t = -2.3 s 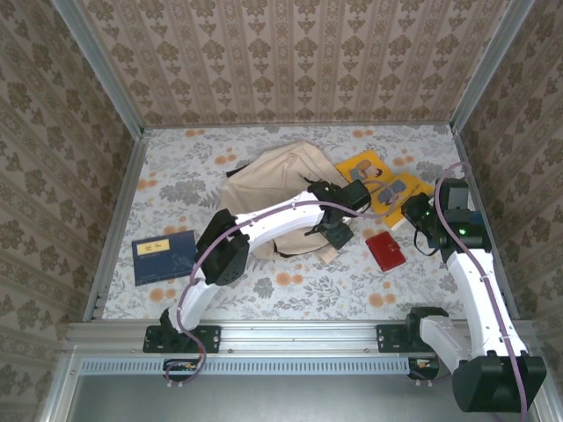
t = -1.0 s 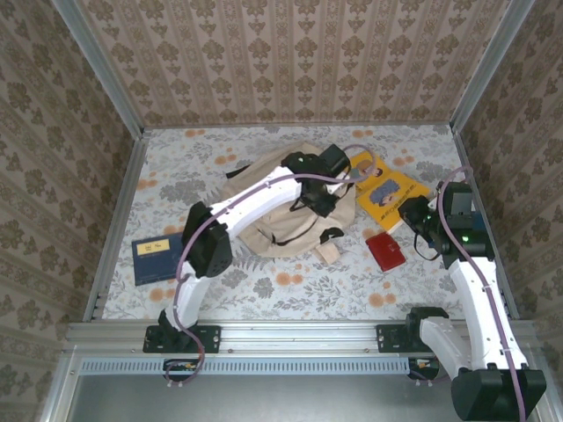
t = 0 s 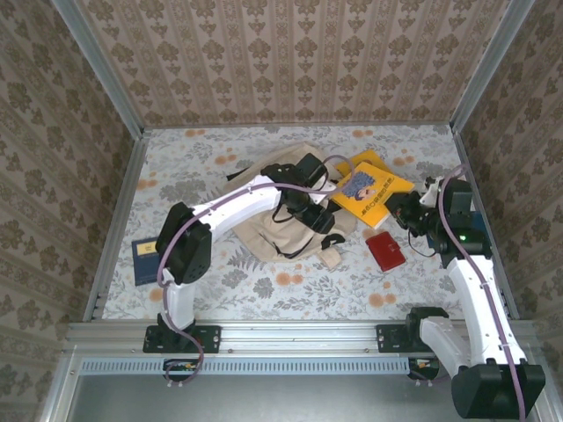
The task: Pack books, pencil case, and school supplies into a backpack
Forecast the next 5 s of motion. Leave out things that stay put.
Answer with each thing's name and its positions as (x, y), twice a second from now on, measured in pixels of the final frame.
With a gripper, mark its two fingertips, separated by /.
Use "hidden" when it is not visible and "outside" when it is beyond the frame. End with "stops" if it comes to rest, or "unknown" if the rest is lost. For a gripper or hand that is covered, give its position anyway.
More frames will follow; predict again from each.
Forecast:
beige backpack: (289, 202) (291, 203) (293, 204) (292, 203) (281, 200) (251, 193) (251, 193) (250, 197) (248, 201) stops
yellow book with blue illustration: (371, 193) (360, 204) (348, 214) (328, 206) (296, 187) (257, 179) hidden (252, 183) hidden hidden hidden
yellow book with cartoon boy: (360, 176) (360, 176) (360, 176) (360, 176) (360, 176) (360, 176) (360, 176) (360, 176) (360, 176) (357, 179) (349, 205)
robot's left gripper: (312, 214)/(329, 225) (307, 207)/(313, 210) (312, 187)/(314, 188) (310, 170)/(312, 171) (276, 158)/(278, 159) (250, 162)/(252, 163) (250, 164)/(252, 164) (243, 175)/(246, 176) (220, 204)/(244, 203) (224, 206)/(250, 202) (235, 196)/(264, 192)
robot's right gripper: (388, 199)/(390, 202) (385, 201)/(387, 204) (369, 216)/(372, 218) (348, 206)/(350, 209) (301, 182)/(303, 185) (256, 177)/(259, 180) (257, 179)/(270, 193) (293, 182)/(312, 197) (326, 168)/(347, 180) (318, 173)/(337, 182) (325, 221)/(347, 229)

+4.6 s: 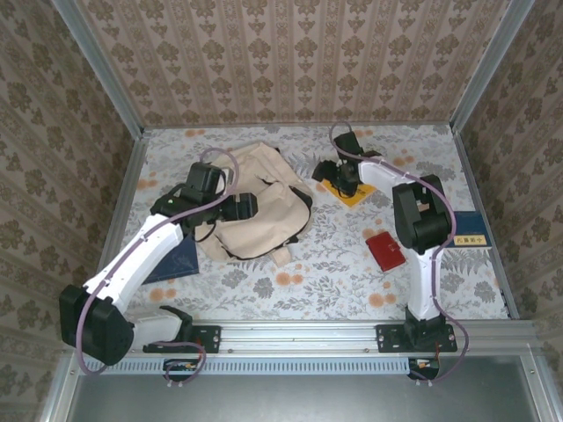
yellow book with cartoon boy: (356, 179) (347, 211) (347, 211) (348, 212) (348, 211) (347, 210) (347, 205) (345, 192) (317, 186) (300, 180) (290, 172)
robot's left gripper: (225, 206)/(252, 202) (244, 193)/(272, 191) (301, 201)/(323, 200) (330, 213)/(340, 211) (325, 221)/(333, 220) (326, 220)/(332, 220) (325, 220)/(333, 219) (290, 172)/(311, 166) (277, 196)/(295, 183) (281, 180)/(288, 169) (279, 170)/(280, 168)
robot's right gripper: (318, 178)/(338, 187) (332, 223)/(354, 231) (361, 206)/(380, 212) (358, 212)/(374, 216) (359, 214)/(372, 217) (357, 208)/(368, 210) (362, 207)/(363, 207) (354, 188)/(355, 188) (324, 182)/(324, 182) (319, 179)/(319, 179) (320, 172)/(334, 183)

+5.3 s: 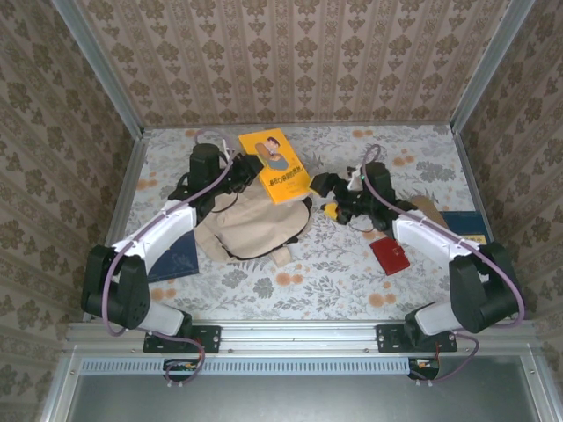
beige backpack: (247, 201) (247, 201) (247, 201) (247, 201) (247, 201) (247, 201) (247, 201) (251, 202) (254, 202) (254, 197) (249, 189)
yellow book with cartoon boy: (275, 166) (276, 150) (296, 151) (321, 155) (342, 162) (352, 180) (353, 182) (353, 184) (343, 190) (300, 201) (281, 188)
robot's left gripper: (263, 162)/(264, 160) (262, 149)/(263, 146) (262, 148)/(263, 145) (252, 179)/(264, 161) (262, 207)/(287, 211) (276, 219)/(295, 232) (279, 221)/(293, 232) (284, 219)/(286, 220) (264, 177)/(265, 177) (270, 165)/(270, 165) (265, 166)/(265, 166)
robot's right gripper: (310, 184)/(323, 203) (292, 167)/(295, 191) (294, 159)/(293, 171) (308, 167)/(308, 171) (359, 174)/(362, 177) (364, 189)/(366, 192) (363, 191)/(366, 193) (366, 191)/(368, 194) (361, 195)/(363, 198) (315, 209)/(317, 212) (286, 192)/(288, 195)

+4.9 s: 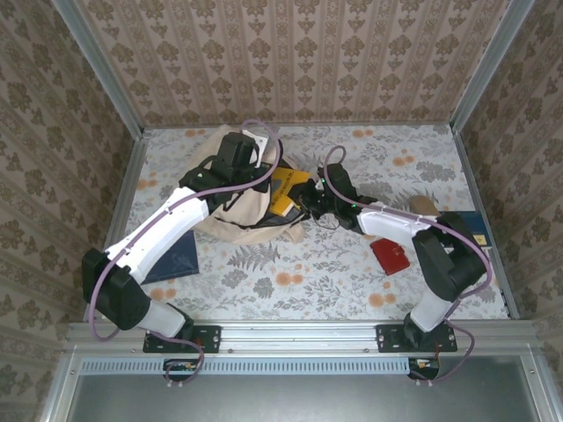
beige backpack: (247, 188) (255, 193) (260, 197) (261, 198) (262, 198) (263, 201) (263, 204) (262, 198) (259, 187) stops
yellow book with cartoon boy: (278, 189) (293, 184) (282, 189) hidden hidden (259, 186) hidden hidden hidden hidden hidden
tan pencil case: (431, 219) (431, 219) (431, 219) (431, 219) (431, 219) (431, 219) hidden (426, 221) (417, 225) (405, 228) (405, 228)
robot's left gripper: (266, 166)/(266, 166) (268, 166)/(268, 166) (280, 170)/(280, 170) (282, 172)/(282, 172) (269, 167)/(269, 168) (255, 176)/(273, 179) (237, 206)/(259, 197) (232, 198)/(251, 190) (235, 188)/(255, 180) (233, 178)/(259, 170) (237, 184)/(265, 177)
robot's right gripper: (288, 192)/(290, 195) (300, 189)/(302, 191) (297, 202)/(299, 205) (264, 186)/(266, 189) (267, 188)/(280, 202) (315, 198)/(332, 213) (395, 185)/(418, 203) (430, 188)/(455, 207) (409, 205)/(433, 224) (417, 201)/(441, 220) (429, 198)/(452, 217)

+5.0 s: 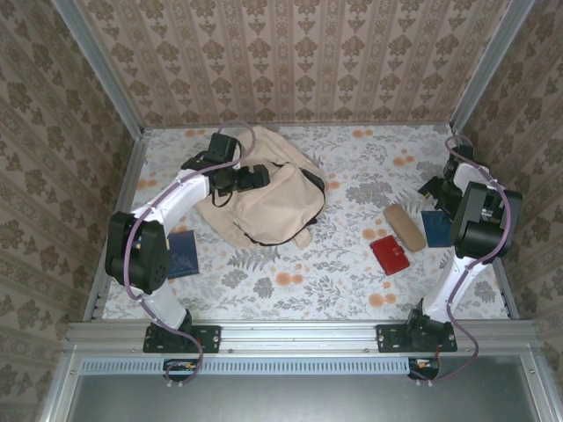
blue book with yellow label: (457, 229) (421, 216) (385, 204) (368, 204) (365, 207) (361, 214) (355, 225) (353, 228) (353, 228) (352, 226) (352, 222)
small red notebook: (390, 255) (390, 258) (390, 262) (391, 267) stops
robot's left gripper: (237, 184)/(265, 177) (246, 187)/(274, 182) (253, 191)/(281, 187) (271, 195)/(299, 193) (307, 198)/(331, 199) (310, 198)/(333, 199) (323, 206)/(337, 207) (338, 222)/(344, 223) stops
robot's right gripper: (429, 198)/(452, 217) (394, 174)/(416, 191) (351, 172)/(373, 184) (340, 191)/(361, 204) (375, 200)/(389, 206) (362, 207)/(374, 211) (363, 225)/(377, 229) (372, 228)/(383, 234) (368, 231)/(376, 235) (367, 226)/(374, 229) (370, 225)/(372, 226)

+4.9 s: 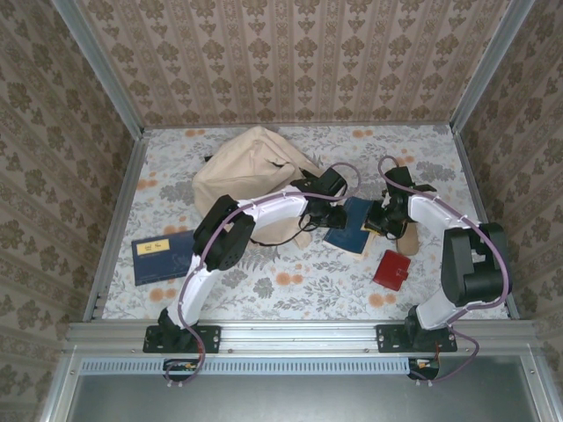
blue book with yellow label: (352, 226) (355, 207) (328, 196) (309, 185) (304, 175) (281, 151) (277, 149) (280, 152) (304, 164) (348, 176) (374, 184)
robot's left gripper: (338, 223)/(345, 223) (297, 182)/(317, 179) (285, 192)/(304, 184) (298, 178)/(307, 172) (294, 167)/(295, 167) (270, 147)/(271, 145) (265, 146)/(266, 145) (263, 147)/(264, 145) (250, 179)/(264, 164) (284, 199)/(306, 204) (297, 207)/(314, 213)
robot's right gripper: (370, 227)/(371, 228) (365, 203)/(366, 203) (337, 190)/(337, 190) (330, 185)/(330, 185) (331, 175)/(344, 185) (306, 173)/(311, 195) (289, 158)/(287, 179) (292, 159)/(292, 163) (316, 169)/(317, 171) (362, 181)/(364, 183) (382, 194)/(384, 196)

